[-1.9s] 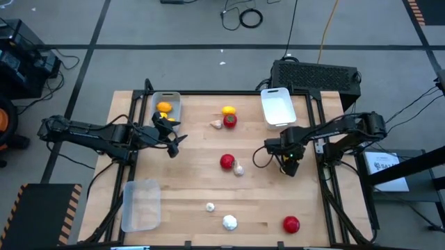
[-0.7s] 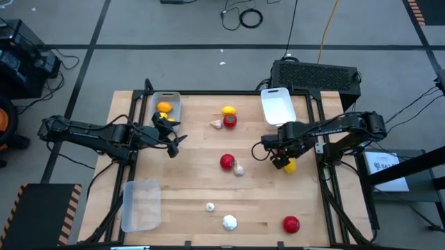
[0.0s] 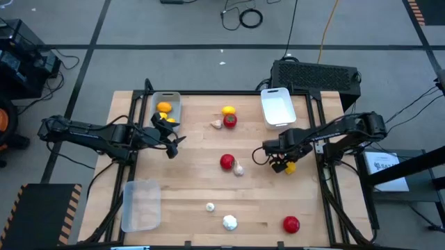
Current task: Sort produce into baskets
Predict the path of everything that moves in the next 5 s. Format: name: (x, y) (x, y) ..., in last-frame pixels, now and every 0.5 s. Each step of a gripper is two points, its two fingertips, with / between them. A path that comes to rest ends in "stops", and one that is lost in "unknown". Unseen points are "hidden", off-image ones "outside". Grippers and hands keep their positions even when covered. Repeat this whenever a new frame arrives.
yellow lemon: (289, 167) (290, 168) (285, 172) (262, 161) (215, 129) (181, 106) (178, 109) (175, 112) (171, 115) stops
robot's left gripper: (180, 124)/(186, 136) (180, 124)/(186, 136) (180, 124)/(187, 136) (180, 124)/(186, 136) (173, 115)/(181, 126) (152, 106)/(164, 114) (150, 105)/(162, 111) (150, 105)/(162, 112) (150, 105)/(162, 112) (157, 109)/(168, 117) (191, 122)/(198, 132)
robot's right gripper: (285, 167)/(296, 160) (284, 170)/(294, 163) (284, 170)/(291, 165) (253, 173)/(258, 168) (209, 131)/(212, 124) (176, 107)/(180, 101) (166, 107)/(170, 101) (167, 107)/(173, 100) (181, 110)/(188, 103) (218, 111)/(224, 103) (239, 144)/(241, 131)

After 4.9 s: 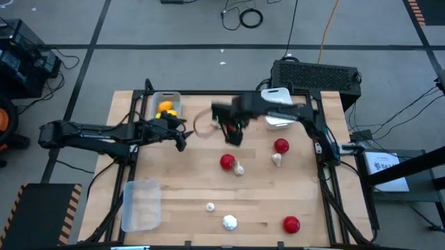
yellow lemon: hidden (229, 111) (229, 111) (228, 111) (228, 112) (230, 113) (231, 114) (233, 115) (233, 117) (235, 118) (241, 119)
red tomato: hidden (230, 121) (230, 121) (230, 123) (230, 128) (232, 134) (230, 138) stops
robot's left gripper: (188, 121)/(195, 131) (206, 111)/(213, 121) (221, 97)/(228, 106) (227, 103)/(234, 110) (222, 107)/(228, 115) (225, 106)/(229, 115) (226, 110)/(229, 120) (228, 110)/(230, 119) (228, 111)/(229, 121) (230, 109)/(228, 120) (236, 111)/(234, 121)
robot's right gripper: (237, 133)/(241, 122) (244, 158)/(248, 147) (247, 157)/(250, 146) (249, 156)/(251, 144) (246, 152)/(248, 140) (245, 146)/(248, 134) stops

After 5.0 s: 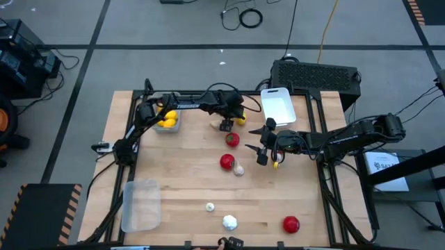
yellow lemon: (241, 119) (240, 118) (240, 117) (240, 117) (241, 117) (241, 117) (241, 117) (240, 117) (238, 116) (222, 104) (187, 106)
robot's left gripper: (236, 111)/(234, 121) (231, 111)/(231, 122) (240, 106)/(245, 114) (242, 106)/(246, 116) (222, 98)/(226, 109) (192, 87)/(199, 97) (187, 100)/(194, 110) (186, 103)/(192, 114) (184, 103)/(190, 114) (175, 105)/(181, 115) (149, 88)/(161, 95)
robot's right gripper: (245, 144)/(248, 133) (245, 144)/(248, 133) (245, 144)/(248, 133) (245, 144)/(249, 133) (248, 144)/(251, 133) (250, 132)/(254, 121) (244, 120)/(243, 109) (241, 121)/(238, 112) (242, 122)/(240, 115) (228, 107)/(228, 99) (181, 113)/(182, 106)

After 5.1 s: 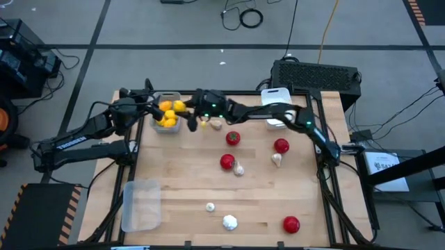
yellow lemon: (179, 107) (169, 97) (170, 102) (170, 120) (171, 121) (171, 121) hidden (171, 121) stops
robot's left gripper: (149, 88)/(160, 95) (149, 89)/(160, 95) (150, 88)/(162, 95) (151, 90)/(162, 96) (155, 95)/(165, 102) (191, 111)/(196, 121) (223, 134)/(223, 146) (239, 129)/(240, 140) (241, 127)/(242, 142) (234, 126)/(239, 141) (234, 129)/(239, 143)
robot's right gripper: (176, 111)/(178, 105) (166, 99)/(170, 93) (166, 104)/(170, 97) (168, 105)/(172, 98) (198, 116)/(200, 108) (229, 141)/(227, 133) (242, 146)/(242, 140) (258, 137)/(259, 131) (259, 138)/(259, 132) (259, 138)/(260, 133) (254, 148)/(254, 143)

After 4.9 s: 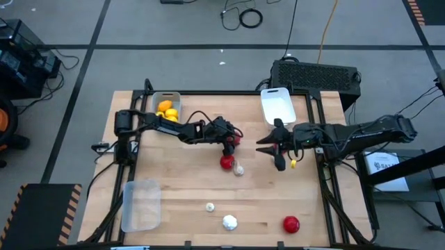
red tomato: (233, 139) (232, 139) (232, 138) (232, 138) (204, 158) (176, 179) (154, 195) hidden (138, 208) stops
red tomato: (227, 162) (227, 166) (223, 172) (216, 175) (217, 174) (217, 173) (218, 175) stops
robot's left gripper: (235, 129)/(240, 144) (233, 129)/(238, 143) (232, 130)/(237, 144) (232, 131)/(236, 143) (222, 140)/(224, 153) (177, 173)/(179, 186) (149, 191)/(153, 205) (146, 191)/(149, 206) (144, 188)/(150, 205) (178, 188)/(179, 207) (215, 176)/(213, 195)

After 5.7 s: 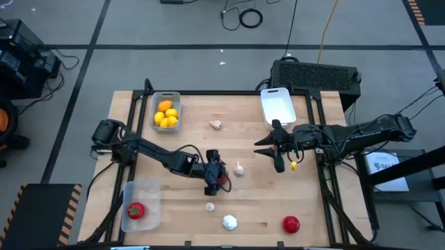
red tomato: (219, 176) (219, 175) (217, 175) (214, 176) (213, 176) (214, 177) (213, 178) (215, 178) (203, 180) (181, 183) (160, 186)
robot's left gripper: (226, 165)/(226, 183) (225, 167)/(224, 184) (227, 164)/(226, 182) (219, 167)/(217, 185) (217, 165)/(216, 183) (218, 166)/(216, 183) (218, 167)/(217, 184) (219, 167)/(218, 184) (220, 169)/(219, 183) (198, 177)/(196, 192) (157, 178)/(160, 193)

